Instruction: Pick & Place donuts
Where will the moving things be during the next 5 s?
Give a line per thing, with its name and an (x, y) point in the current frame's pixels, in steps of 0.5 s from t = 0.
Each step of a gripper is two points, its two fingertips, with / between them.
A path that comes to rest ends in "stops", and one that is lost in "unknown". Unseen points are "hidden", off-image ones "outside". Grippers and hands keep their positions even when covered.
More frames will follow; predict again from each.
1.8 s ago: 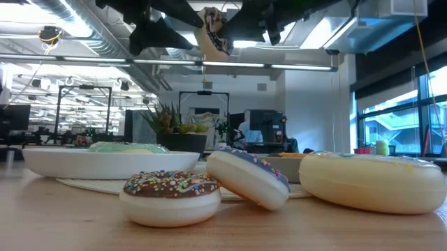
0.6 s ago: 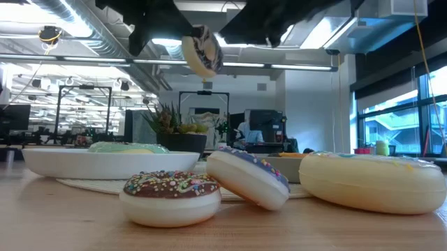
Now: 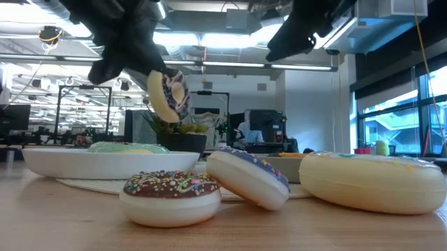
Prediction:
large dark-iced striped donut: (168, 96) (169, 109) (170, 123) (173, 123) (172, 132) (171, 137) (170, 138) (166, 134) (159, 137) stops
large green-iced donut: (129, 155) (129, 153) (129, 152) (129, 154) (129, 155) (126, 154) (123, 153) (119, 154) stops
robot's left gripper: (167, 79)/(167, 79) (167, 87)/(167, 86) (166, 108)/(167, 107) (171, 104)/(172, 103) (170, 111)/(172, 109) (167, 121)/(169, 119) (163, 125)/(169, 119) (153, 122)/(165, 111) (135, 129)/(147, 120) (133, 130)/(148, 119) (130, 131)/(148, 118)
robot's right gripper: (269, 48)/(267, 59) (271, 57)/(269, 66) (274, 60)/(271, 69) (276, 63)/(274, 71) (282, 69)/(278, 76) stops

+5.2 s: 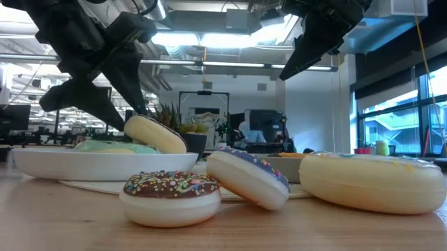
robot's left gripper: (126, 128)/(143, 116) (128, 128)/(145, 117) (139, 128)/(155, 118) (145, 117)/(159, 108) (156, 79)/(167, 71) stops
robot's right gripper: (284, 72)/(281, 78) (284, 72)/(281, 78) (284, 72)/(281, 78) (285, 72)/(281, 78) (263, 80)/(242, 89) (271, 117)/(228, 124) (254, 159)/(220, 156) (253, 166)/(229, 163) (243, 164)/(237, 163) (271, 75)/(269, 77) (315, 152)/(314, 152)

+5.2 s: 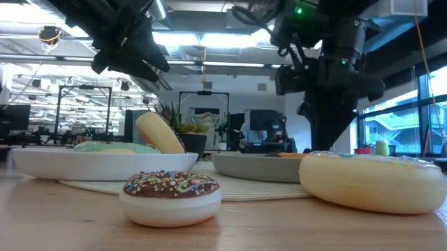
small chocolate sprinkled donut: (170, 199) (170, 199) (170, 199) (170, 199) (170, 199) (171, 198) (172, 196) (211, 129) (240, 125) (249, 149) (251, 157)
robot's right gripper: (317, 159)/(316, 159) (321, 163)/(318, 163) (324, 155)/(316, 155) (273, 105)/(264, 112) (234, 55)/(218, 68) (180, 157)/(173, 156) (171, 184)/(169, 180) (194, 124)/(193, 124) (244, 117)/(243, 117) (253, 152)/(253, 152) (255, 155)/(254, 155)

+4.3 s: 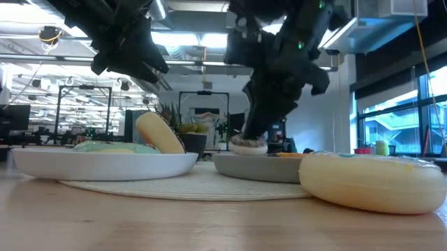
small chocolate sprinkled donut: (248, 146) (250, 154) (253, 162) stops
large white donut with blue drizzle: (372, 183) (372, 183) (372, 183) (372, 183) (372, 183) (373, 183) (373, 182) (357, 159) (316, 102) (267, 75) (216, 56)
robot's left gripper: (158, 80)/(167, 72) (157, 80)/(167, 72) (158, 80)/(167, 72) (157, 80)/(167, 72) (158, 80)/(167, 72) (157, 81)/(167, 72) (157, 81)/(166, 72) (157, 81)/(166, 72) (169, 68)/(178, 57) (184, 43)/(193, 28) (183, 44)/(193, 30)
robot's right gripper: (246, 141)/(245, 141) (255, 155)/(254, 155) (256, 156)/(254, 155) (252, 125)/(247, 126) (369, 117)/(351, 125) (399, 137)/(397, 145) (403, 174)/(401, 178) (396, 175)/(396, 176) (350, 99)/(350, 99) (268, 48)/(268, 48) (224, 45)/(224, 45)

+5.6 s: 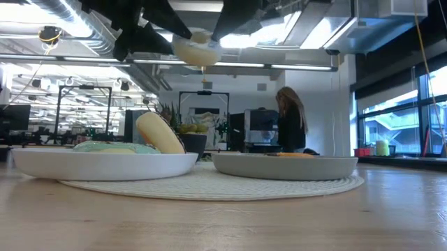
large white donut with blue drizzle: (197, 47) (195, 47) (193, 47) (143, 77) (89, 38) (81, 92) (82, 113) (77, 116) (73, 116) (78, 117) (76, 121)
robot's left gripper: (181, 52)/(190, 38) (183, 49)/(188, 41) (183, 49)/(186, 43) (130, 82)/(133, 76) (86, 42)/(87, 32) (76, 87)/(77, 81) (78, 112)/(81, 108) (71, 115)/(75, 109) (62, 121)/(71, 108) (68, 120)/(75, 108) (70, 125)/(81, 109)
robot's right gripper: (215, 39)/(215, 39) (212, 37)/(212, 37) (230, 35)/(233, 31) (271, 46)/(273, 44) stops

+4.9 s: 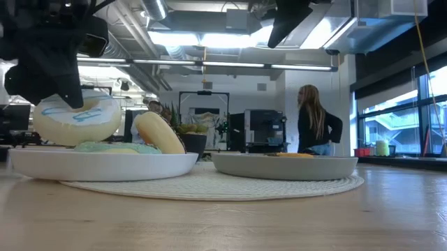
large white donut with blue drizzle: (78, 118) (69, 136) (67, 139) stops
robot's left gripper: (71, 123)/(80, 109) (61, 133)/(72, 124) (58, 132)/(64, 127) (90, 100)/(98, 93) (176, 17)/outside (174, 10)/outside (130, 16)/outside (109, 14)/outside (112, 29)/(100, 8) (116, 54)/(107, 35) (119, 57)/(108, 38)
robot's right gripper: (270, 47)/(272, 45) (270, 47)/(272, 45) (273, 49)/(274, 46) (310, 66)/(307, 67) (325, 49)/(320, 55) (357, 49)/(345, 59) (374, 29)/(360, 41) (385, 20)/(369, 33) (382, 31)/(367, 43) (379, 39)/(365, 51) (378, 43)/(364, 55)

